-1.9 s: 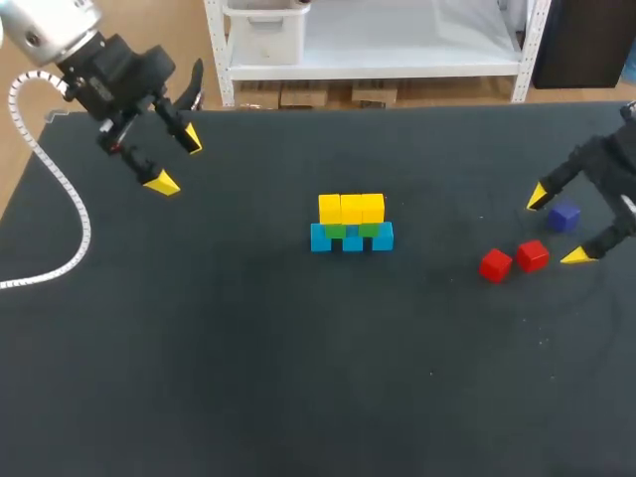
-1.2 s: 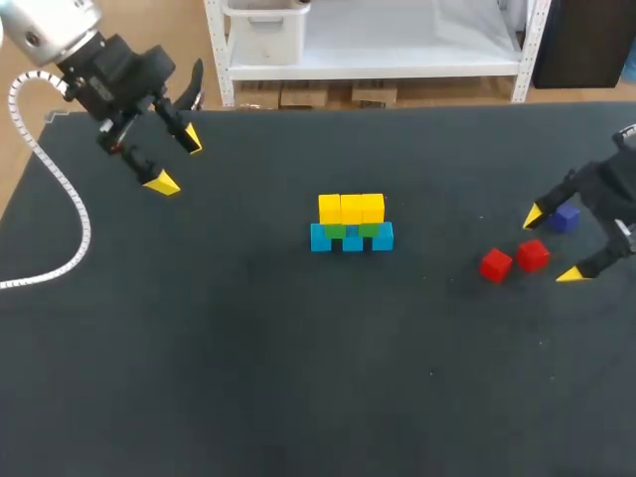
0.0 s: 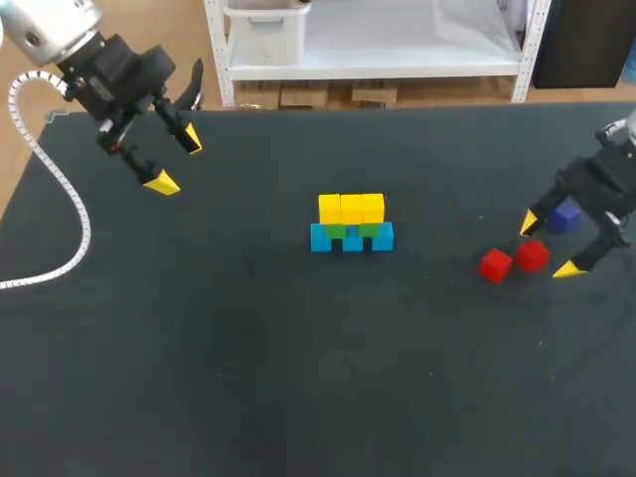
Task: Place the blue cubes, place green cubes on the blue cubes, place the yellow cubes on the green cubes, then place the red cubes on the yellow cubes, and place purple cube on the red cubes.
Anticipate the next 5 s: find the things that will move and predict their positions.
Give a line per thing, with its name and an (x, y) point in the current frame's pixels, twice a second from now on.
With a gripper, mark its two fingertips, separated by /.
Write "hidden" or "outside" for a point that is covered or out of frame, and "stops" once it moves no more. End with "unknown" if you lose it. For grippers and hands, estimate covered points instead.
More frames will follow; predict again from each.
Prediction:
red cube: (533, 255) (532, 255) (529, 246) (528, 212) (528, 203) (528, 201) (494, 177) (443, 162) (404, 168) (378, 177) (369, 183)
robot's right gripper: (555, 274)/(525, 235) (549, 272)/(524, 239) (537, 256)/(527, 241) (536, 215)/(533, 200) (536, 209)/(535, 194) (536, 207)/(535, 192) (496, 180)/(492, 164) (450, 160)/(447, 144) (401, 178)/(399, 161) (381, 177)/(381, 161) (370, 191)/(370, 176)

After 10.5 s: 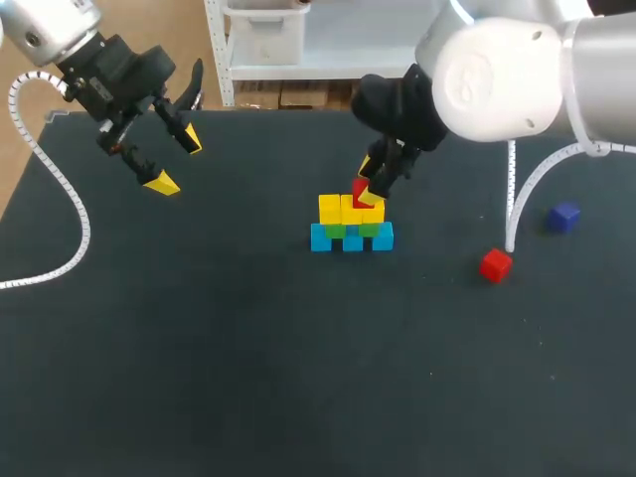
robot's left gripper: (195, 151)/(174, 189) (195, 151)/(174, 189) (195, 151)/(174, 189) (195, 151)/(174, 189) (195, 151)/(174, 189) (195, 151)/(174, 189) (195, 151)/(174, 189) (195, 151)/(174, 189) (195, 151)/(174, 189) (223, 152)/(208, 192) (233, 163)/(219, 210)
robot's right gripper: (366, 200)/(366, 177) (372, 195)/(374, 154) (408, 180)/(414, 140) (433, 189)/(439, 147) (459, 194)/(460, 152) (510, 184)/(500, 141) (567, 177)/(554, 133) (591, 181)/(578, 135) stops

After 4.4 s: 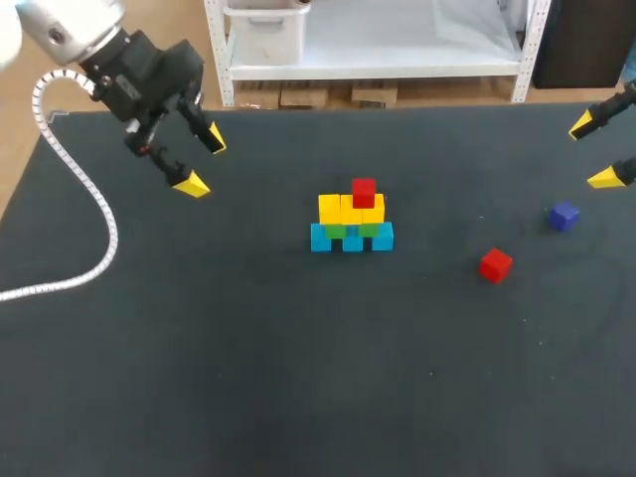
robot's left gripper: (219, 150)/(203, 190) (231, 159)/(217, 205) (258, 173)/(241, 229) (312, 172)/(301, 234) (398, 180)/(388, 236) (457, 205)/(441, 255) (480, 216)/(470, 261) (428, 188)/(420, 232) (294, 183)/(275, 230) (202, 189)/(179, 241) (194, 184)/(174, 238)

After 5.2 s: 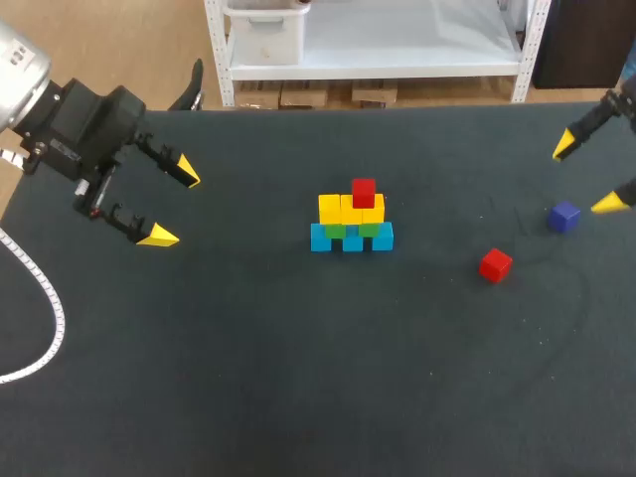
red cube: (495, 265) (495, 265) (495, 265) (495, 265) (494, 265) (482, 253) (443, 275) (396, 297) (352, 321) stops
robot's right gripper: (592, 209)/(556, 160) (568, 264)/(518, 221) (539, 270)/(490, 231) (525, 276)/(480, 240) (508, 273)/(484, 255) (492, 257)/(476, 244) (449, 276)/(436, 261) (399, 302)/(389, 284) (355, 326)/(345, 309) (356, 327)/(337, 297) (422, 308)/(398, 255)

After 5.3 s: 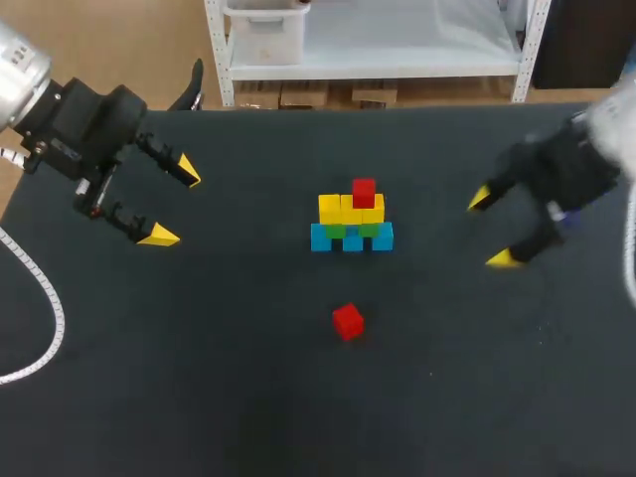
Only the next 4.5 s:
robot's left gripper: (194, 183)/(174, 238) (194, 183)/(174, 238) (194, 183)/(174, 238) (223, 208)/(191, 265) (317, 252)/(268, 304) (368, 274)/(314, 315) (382, 301)/(327, 333) (380, 309)/(326, 337) (371, 310)/(331, 331) (358, 314)/(340, 324)
robot's right gripper: (488, 264)/(472, 213) (567, 218)/(550, 170) (581, 205)/(560, 161) stops

